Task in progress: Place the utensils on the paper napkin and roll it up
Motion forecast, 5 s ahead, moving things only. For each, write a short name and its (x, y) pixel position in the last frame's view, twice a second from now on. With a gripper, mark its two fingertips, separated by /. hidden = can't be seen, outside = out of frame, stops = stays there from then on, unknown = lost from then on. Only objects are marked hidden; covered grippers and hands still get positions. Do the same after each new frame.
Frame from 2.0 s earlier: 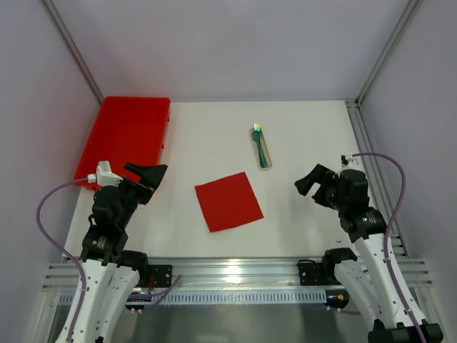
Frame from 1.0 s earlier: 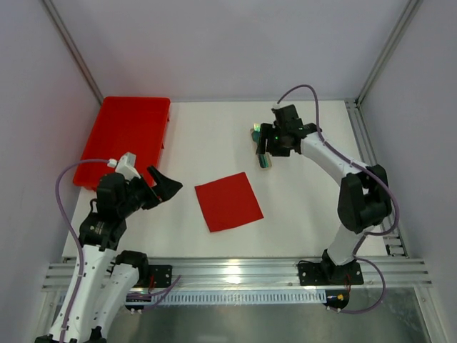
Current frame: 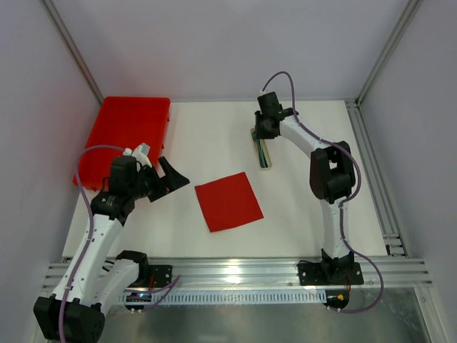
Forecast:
teal spoon: (259, 149) (259, 149) (259, 149) (260, 149) (260, 150) (246, 174) (234, 194) stops
robot's left gripper: (172, 189)/(188, 181) (175, 187)/(191, 178) (175, 187)/(191, 178) (176, 187)/(191, 178) (176, 187)/(191, 178) (162, 189)/(179, 177) (163, 193)/(180, 179) (164, 193)/(181, 180) stops
robot's right gripper: (257, 138)/(262, 138) (259, 144)/(262, 144) (258, 144)/(260, 144) (257, 147)/(258, 147) (259, 143)/(259, 143) (248, 166)/(249, 166) (241, 193)/(242, 193) (236, 190)/(236, 190) stops

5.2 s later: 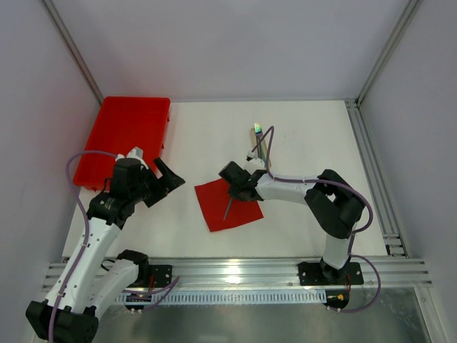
iridescent metal fork: (261, 145) (261, 145) (261, 145) (261, 145) (261, 145) (261, 145) (261, 145) (261, 145) (262, 146) (254, 162) (238, 192)
robot's left gripper: (167, 193)/(184, 181) (167, 194)/(184, 182) (169, 194)/(187, 182) (177, 191)/(193, 180) (183, 186)/(198, 175) (183, 188)/(198, 177) (183, 189)/(198, 178) (183, 190)/(198, 179) (183, 190)/(198, 179) (179, 192)/(194, 181) (173, 194)/(188, 182)
robot's right gripper: (233, 193)/(236, 194) (232, 191)/(239, 193) (242, 153)/(251, 155) (260, 120)/(267, 121) (257, 140)/(262, 139) (258, 142)/(261, 142) (258, 141)/(261, 141) (259, 144)/(262, 144) (261, 142)/(261, 142) (259, 150)/(259, 150) (241, 194)/(241, 194)

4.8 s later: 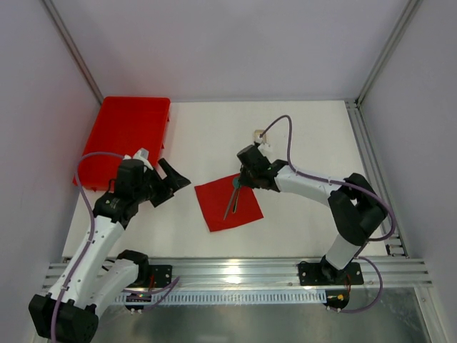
iridescent metal fork: (239, 188) (236, 198) stops
robot's right gripper: (241, 181)/(241, 181) (239, 194)/(239, 194) (239, 193)/(239, 193) (239, 195)/(239, 195) (236, 194)/(240, 196) (236, 187)/(239, 189) (255, 144)/(259, 145) (258, 137)/(264, 138) (258, 143)/(263, 143) (257, 146)/(262, 147) (258, 149)/(261, 149)

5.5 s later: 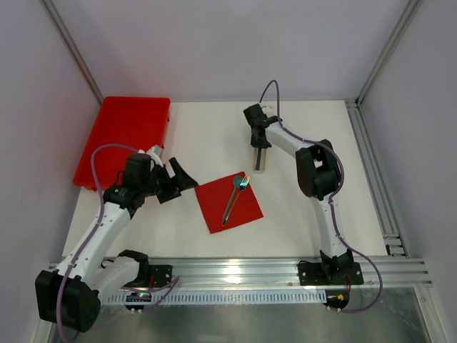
dark blue knife: (260, 152) (263, 152) (223, 182) (224, 191) (225, 196) stops
robot's left gripper: (181, 193)/(197, 184) (175, 195)/(192, 184) (168, 198)/(185, 185) (168, 199)/(184, 186) (168, 200)/(184, 187) (169, 200)/(185, 188) (169, 201)/(185, 188) (169, 201)/(186, 188) (176, 216)/(190, 204) (194, 231)/(206, 220) (202, 235)/(214, 223)
robot's right gripper: (260, 147)/(262, 147) (263, 145)/(265, 145) (224, 171)/(226, 172) (224, 184)/(225, 185) (228, 190)/(230, 190) (228, 190)/(229, 191) (226, 189)/(228, 190) (225, 189)/(230, 191) (225, 168)/(235, 169) (248, 177)/(258, 177) (234, 178)/(242, 177)

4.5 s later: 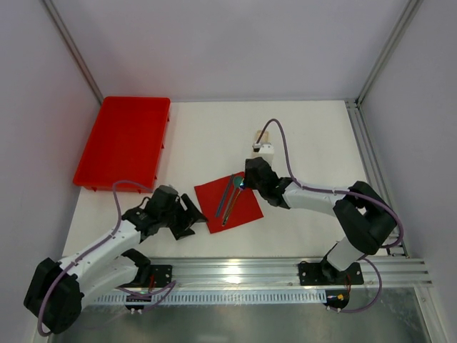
robot's left gripper: (194, 231)/(207, 220) (201, 234)/(213, 222) (194, 228)/(207, 218) (187, 217)/(200, 209) stops
robot's right gripper: (246, 176)/(256, 176) (234, 178)/(241, 178) (234, 187)/(239, 187) (238, 191)/(242, 192) (239, 194)/(243, 195) (239, 194)/(242, 195) (240, 193)/(241, 194) (240, 193)/(240, 193) (241, 190)/(241, 190) stops

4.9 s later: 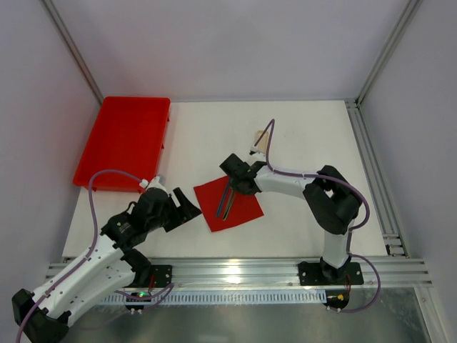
robot's left gripper: (185, 219)/(200, 211) (185, 219)/(200, 211) (189, 224)/(204, 216) (199, 234)/(212, 225) (208, 231)/(216, 224) (215, 225)/(218, 222) (220, 220)/(220, 219) (221, 217)/(221, 217) (220, 214)/(220, 214) (221, 212)/(221, 212) (219, 209)/(220, 208)
robot's right gripper: (239, 188)/(239, 188) (237, 189)/(240, 190) (236, 186)/(242, 189) (242, 169)/(253, 172) (248, 177)/(258, 178) (247, 176)/(258, 177) (244, 177)/(254, 177) (241, 177)/(251, 177) (238, 178)/(248, 177) (236, 179)/(246, 179) (233, 190)/(237, 189)

